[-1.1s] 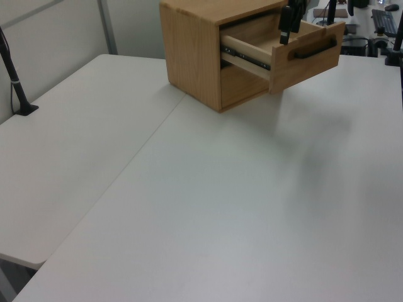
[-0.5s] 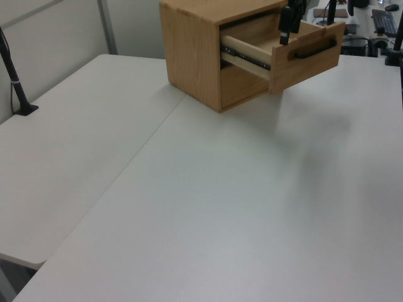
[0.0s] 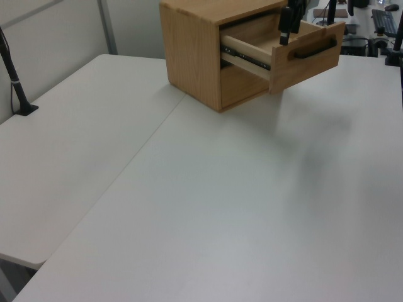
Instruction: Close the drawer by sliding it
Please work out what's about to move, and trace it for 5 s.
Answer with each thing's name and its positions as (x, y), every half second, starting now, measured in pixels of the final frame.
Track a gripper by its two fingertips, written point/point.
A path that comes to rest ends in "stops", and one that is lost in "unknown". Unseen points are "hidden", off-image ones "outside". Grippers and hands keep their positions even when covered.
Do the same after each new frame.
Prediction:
wooden drawer with black handle: (283, 48) (283, 48) (283, 48) (283, 48) (283, 48) (277, 46) (260, 39) (244, 33) (238, 31) stops
gripper: (294, 33)/(284, 44) (295, 34)/(285, 45) (309, 34)/(305, 46) (342, 36)/(331, 46) (333, 53)/(332, 54) (315, 57)/(315, 57) (294, 48)/(294, 48) (272, 41)/(272, 41) (261, 40)/(261, 40) (273, 34)/(273, 35) (293, 30)/(282, 34)

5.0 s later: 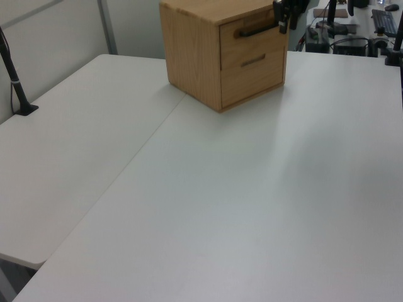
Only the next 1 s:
gripper: (292, 30)/(283, 34) (301, 37)/(285, 48) (300, 40)/(294, 53)

